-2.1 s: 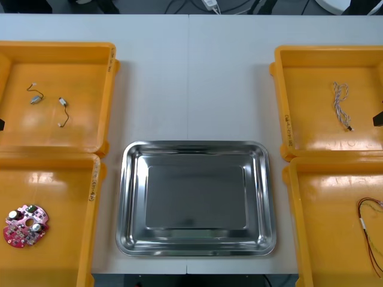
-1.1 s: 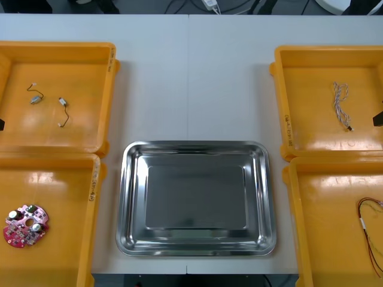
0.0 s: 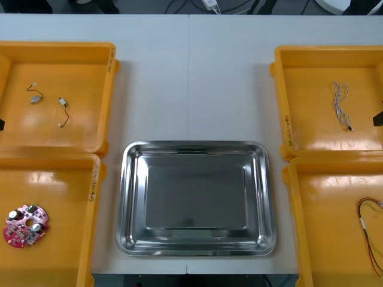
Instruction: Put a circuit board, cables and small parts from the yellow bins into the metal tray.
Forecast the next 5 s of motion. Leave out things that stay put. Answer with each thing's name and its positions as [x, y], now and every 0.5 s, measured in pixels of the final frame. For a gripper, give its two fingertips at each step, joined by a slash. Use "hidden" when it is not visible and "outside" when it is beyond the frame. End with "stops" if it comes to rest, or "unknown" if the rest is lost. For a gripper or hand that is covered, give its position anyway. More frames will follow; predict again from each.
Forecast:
left gripper: [4, 122]/[3, 130] [4, 122]/[3, 130] [4, 122]/[3, 130] [4, 122]/[3, 130] [5, 123]/[4, 131] [9, 127]/[7, 135] [13, 132]/[11, 140] [17, 144]/[14, 152] [23, 165]/[20, 173] [32, 180]/[27, 188] [40, 190]/[35, 198]
right gripper: [373, 118]/[375, 126] [373, 118]/[375, 126] [373, 118]/[375, 126] [373, 118]/[375, 126] [373, 119]/[375, 127] [372, 127]/[374, 135] [371, 134]/[374, 142] [368, 148]/[370, 156] [364, 171]/[366, 179] [359, 190]/[362, 199] [351, 202]/[354, 210]

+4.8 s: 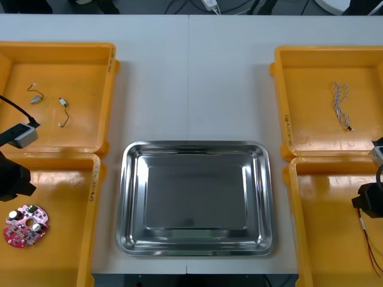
round red circuit board: [26, 226] [26, 226] [26, 226] [26, 226] [26, 226] [26, 226] [25, 227] [25, 230] [25, 231] [23, 224] [19, 212]
red, black and yellow cable: [371, 233] [371, 233] [371, 233] [371, 233] [371, 233] [368, 234] hidden [369, 163] [349, 155] [317, 158] [286, 174]
left gripper: [35, 188]/[31, 196] [44, 194]/[39, 201] [44, 202]/[37, 209] [44, 208]/[31, 221] [43, 214]/[29, 225] [45, 215]/[31, 226] [43, 218]/[33, 225] [39, 220]/[32, 226] [37, 221]/[31, 227] [34, 213]/[28, 218] [30, 199]/[24, 204]
right gripper: [352, 199]/[354, 207] [351, 206]/[354, 215] [353, 211]/[356, 220] [345, 215]/[353, 226] [348, 216]/[354, 227] [351, 219]/[354, 226] [373, 205]/[376, 212] [363, 158]/[366, 167] [335, 128]/[338, 137] [301, 138]/[304, 146] [267, 164]/[270, 172]

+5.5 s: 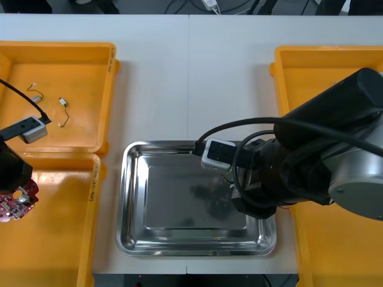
round red circuit board: [15, 200] [22, 181] [53, 164] [86, 166] [116, 177] [138, 187] [146, 196] [146, 207] [150, 213] [156, 213] [158, 214]
red, black and yellow cable: [254, 189] hidden hidden hidden hidden hidden hidden hidden [236, 218] stops
left gripper: [26, 185]/[19, 190] [33, 166]/[26, 171] [62, 148]/[56, 154] [93, 150]/[88, 156] [125, 159]/[120, 166] [145, 169]/[140, 176] [152, 180]/[147, 187] [153, 192]/[147, 198] [157, 198]/[152, 204] [165, 198]/[159, 204] [169, 199]/[160, 206]
right gripper: [233, 190]/[236, 198] [227, 210]/[230, 218] [226, 221]/[229, 227] [219, 222]/[222, 229] [217, 223]/[220, 229] [216, 220]/[220, 230] [219, 214]/[223, 225] [225, 207]/[231, 216] [246, 183]/[252, 192] [290, 136]/[295, 143] [326, 99]/[330, 107]

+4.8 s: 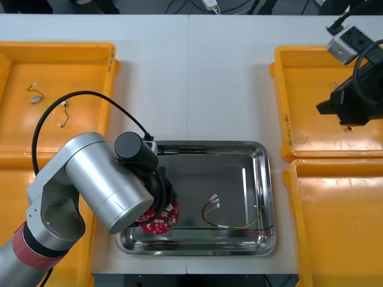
left gripper: [167, 200]/[161, 206] [171, 197]/[158, 206] [169, 187]/[157, 196] [166, 177]/[156, 187] [141, 152]/[131, 162] [116, 132]/[107, 141] [86, 121]/[79, 129] [60, 111]/[56, 117] [45, 102]/[41, 108] [39, 98]/[35, 104] [40, 97]/[35, 103]
right gripper: [317, 106]/[321, 114] [340, 87]/[344, 95] [348, 87]/[351, 95] [356, 87]/[358, 94] [345, 94]/[348, 101] [333, 100]/[335, 108] [331, 106]/[337, 113] [330, 111]/[341, 117] [331, 112]/[343, 119] [335, 108]/[343, 115] [342, 103]/[348, 109]

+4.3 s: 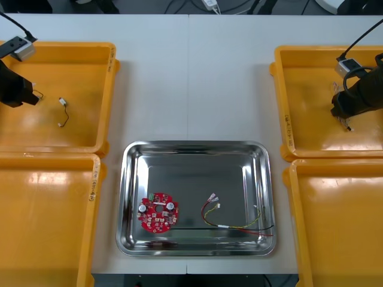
white twisted cable: [342, 105] [345, 104] [348, 102] [351, 100] [354, 82] [356, 64] [350, 46] [325, 46] [291, 69] [261, 102] [230, 134]
small silver part with short wire: [36, 95] [36, 95] [36, 95] [36, 95] hidden hidden [36, 95] [39, 95] [39, 99] [37, 103] [35, 108]
left gripper: [39, 99]/[35, 105] [40, 98]/[35, 104] [40, 97]/[35, 103] [41, 96]/[35, 102] [44, 97]/[37, 103] [47, 98]/[37, 105] [47, 102]/[36, 107] [45, 103]/[38, 107] [43, 104]/[39, 109] [42, 109]/[37, 114] [41, 114]/[36, 118]
right gripper: [332, 111]/[341, 117] [339, 105]/[346, 112] [346, 99]/[351, 106] [352, 94]/[356, 100] [362, 75]/[366, 82] [369, 56]/[373, 63] [362, 35]/[366, 44] [336, 34]/[340, 45] [301, 62]/[306, 73] [269, 100]/[274, 108] [237, 138]/[242, 144]

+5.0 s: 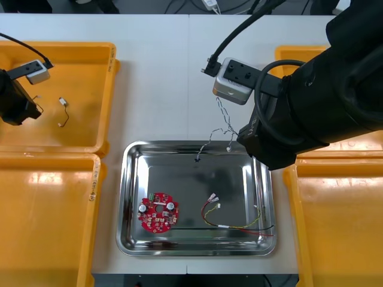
white twisted cable: [230, 134] [232, 143] [234, 153] [236, 162] [236, 168] stops
small silver part with short wire: [35, 108] hidden hidden hidden hidden hidden hidden hidden hidden hidden [151, 171]
left gripper: [41, 114]/[36, 118] [58, 115]/[53, 120] [75, 115]/[70, 121] [101, 117]/[96, 123] [136, 123]/[130, 129] [150, 142]/[144, 148] [154, 160]/[149, 166] [159, 170]/[153, 175] [163, 173]/[155, 180] [165, 173]/[154, 181] [160, 161]/[150, 170]
right gripper: [237, 138]/[242, 144] [240, 151]/[245, 157] [244, 165]/[248, 171] [247, 174]/[251, 180] [248, 177]/[251, 183] [244, 176]/[247, 182] [242, 174]/[247, 181] [242, 172]/[249, 182] [249, 160]/[256, 169] [262, 120]/[268, 129] [289, 89]/[293, 98]

